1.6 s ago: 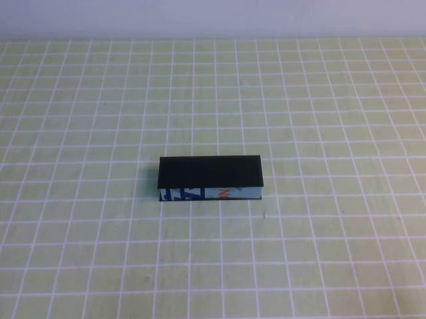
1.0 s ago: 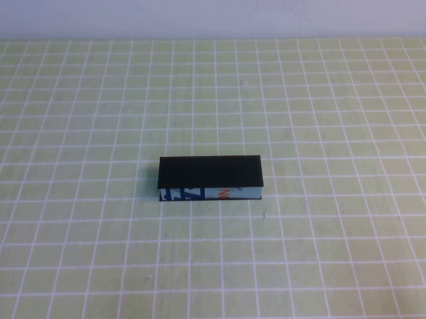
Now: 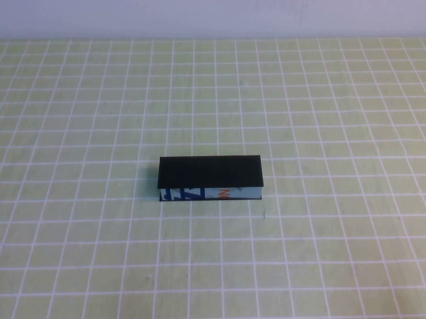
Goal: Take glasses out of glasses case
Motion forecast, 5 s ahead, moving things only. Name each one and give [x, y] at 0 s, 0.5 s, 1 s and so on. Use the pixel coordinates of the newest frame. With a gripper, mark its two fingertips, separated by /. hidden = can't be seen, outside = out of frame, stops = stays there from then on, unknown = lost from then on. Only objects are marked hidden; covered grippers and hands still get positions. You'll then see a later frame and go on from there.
robot's left gripper: outside outside outside [50, 230]/[50, 230] [114, 134]/[114, 134] [170, 118]/[170, 118] [179, 139]/[179, 139] [178, 153]/[178, 153] [179, 154]/[179, 154] stops
robot's right gripper: outside outside outside outside outside outside outside outside outside [283, 175]/[283, 175] [228, 201]/[229, 199]

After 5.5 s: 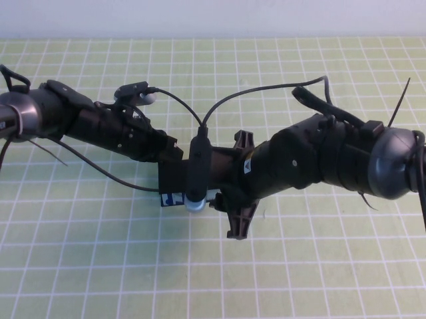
black glasses case with printed sides: [211, 180] [211, 180] [211, 180] [211, 179] [210, 178] [209, 178] [206, 179] [204, 179] [204, 180] [204, 181] [205, 172]
robot's left gripper: [181, 157]/[181, 157] [181, 157]/[181, 157] [182, 158]/[182, 158] [183, 158]/[183, 158] [183, 157]/[183, 157] [175, 144]/[175, 144] [154, 154]/[154, 154] [167, 174]/[167, 174] stops
robot's right gripper: [214, 203]/[216, 186] [211, 197]/[212, 181] [211, 193]/[211, 181] [210, 188]/[210, 183] [210, 183]/[210, 181] [205, 164]/[205, 164] [203, 161]/[203, 160] [202, 159]/[202, 159] [200, 160]/[200, 159] [193, 182]/[194, 181] [219, 160]/[219, 160]

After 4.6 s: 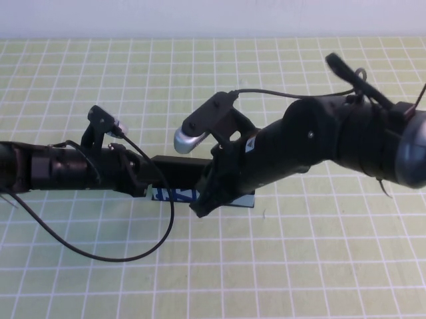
black glasses case with printed sides: [204, 181] [205, 170] [205, 168] [205, 173] [206, 169] stops
robot's left gripper: [169, 172]/[169, 172] [170, 173]/[170, 173] [171, 175]/[171, 175] [172, 176]/[172, 176] [167, 160]/[167, 160] [164, 153]/[164, 153] [147, 158]/[147, 158] stops
robot's right gripper: [201, 188]/[201, 188] [219, 150]/[219, 150] [217, 145]/[217, 145] [218, 153]/[219, 153] [201, 146]/[201, 146] [193, 168]/[194, 167] [195, 187]/[200, 173] [198, 185]/[202, 171] [187, 173]/[192, 159] [195, 180]/[200, 165] [195, 187]/[200, 172]

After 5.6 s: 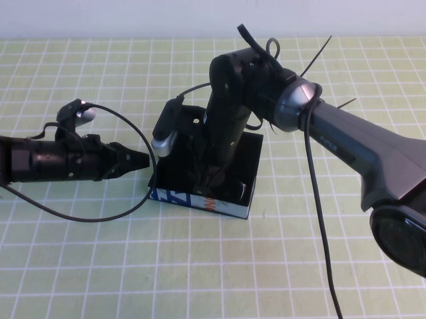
black-framed glasses: [206, 185] [206, 160] [205, 135] [306, 97] [315, 169] [310, 179] [308, 183] stops
robot's left gripper: [148, 160]/[148, 160] [149, 160]/[149, 160] [148, 135]/[148, 135] [145, 127]/[145, 127] [144, 125]/[144, 125] [145, 126]/[145, 126] [137, 97]/[137, 97] [86, 58]/[86, 58] [26, 174]/[26, 174] outside outside
robot's right gripper: [198, 187]/[203, 174] [198, 182]/[199, 180] [196, 129]/[197, 128] [298, 91]/[299, 91] [309, 158]/[311, 158] [298, 177]/[313, 179] [332, 156]/[337, 156] outside outside outside outside

